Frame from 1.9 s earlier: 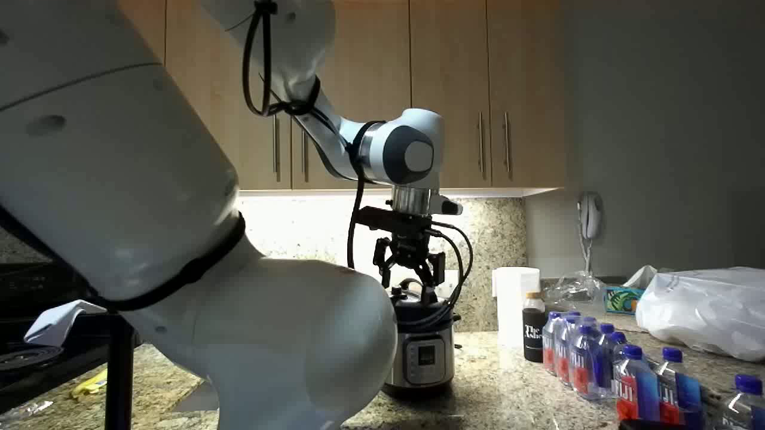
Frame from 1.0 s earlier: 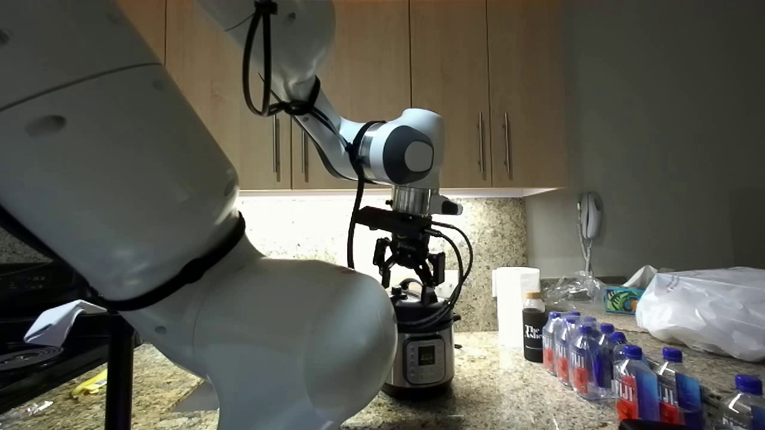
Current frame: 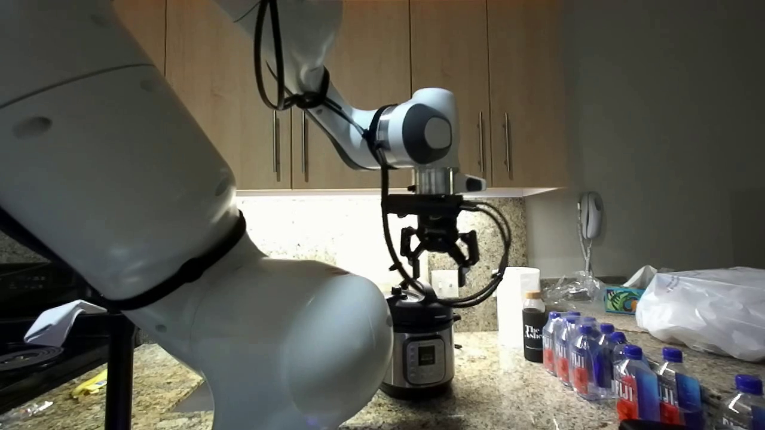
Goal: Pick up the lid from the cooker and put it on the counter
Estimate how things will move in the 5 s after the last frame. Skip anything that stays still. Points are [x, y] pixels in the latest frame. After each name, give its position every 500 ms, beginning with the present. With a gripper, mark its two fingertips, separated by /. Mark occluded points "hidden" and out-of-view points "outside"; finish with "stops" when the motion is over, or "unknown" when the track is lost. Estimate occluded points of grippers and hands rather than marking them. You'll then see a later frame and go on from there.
gripper: [464, 283]/[422, 277] [533, 241]/[483, 243] [523, 241]/[475, 243] [492, 241]/[454, 240] [476, 245]/[442, 243] [474, 245]/[441, 243] [447, 259]/[418, 256] [426, 270]/[400, 264] [424, 280]/[399, 273] [420, 289]/[395, 280] [416, 290]/[396, 283]

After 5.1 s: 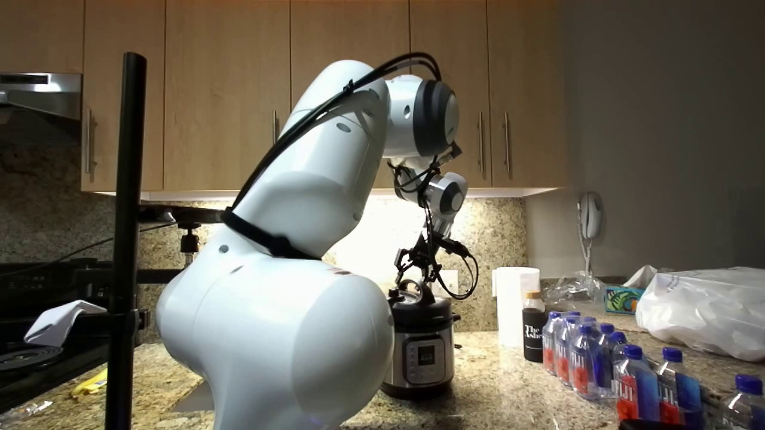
black cooker lid: [417, 306] [416, 300] [415, 294] [414, 289] [420, 290] [426, 290] [434, 291] [447, 292] [460, 293] [479, 302] [508, 328]
gripper: [416, 291]/[398, 284] [410, 297]/[404, 294] [405, 289]/[404, 288] [399, 275]/[398, 275] [403, 268]/[402, 268] [419, 268]/[419, 268] [419, 276]/[418, 275] [435, 285]/[434, 284] [451, 279]/[450, 279] [467, 280]/[466, 279] [490, 302]/[489, 301]

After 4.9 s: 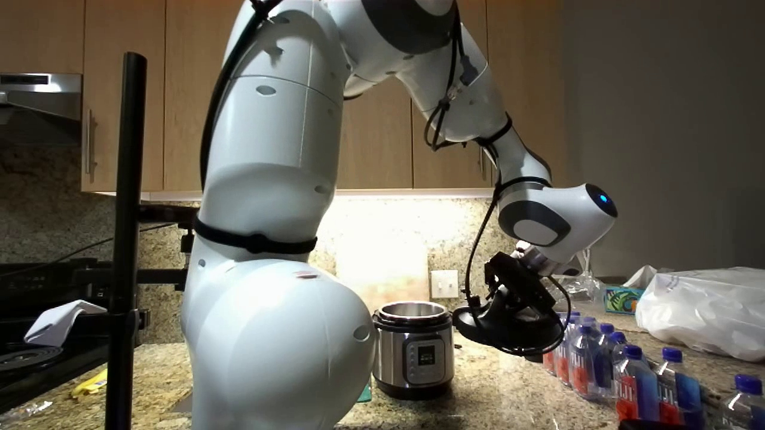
black cooker lid: [507, 325] [515, 352] [522, 375] [529, 398] [537, 420] [552, 429] [562, 429] stops
gripper: [489, 300]/[488, 299] [495, 320]/[493, 319] [496, 329]/[495, 328] [503, 356]/[502, 354] [523, 399]/[522, 397] [534, 427]/[532, 425] outside outside/[535, 419] outside/[544, 402] [624, 409]/[566, 370] [607, 372]/[548, 344]

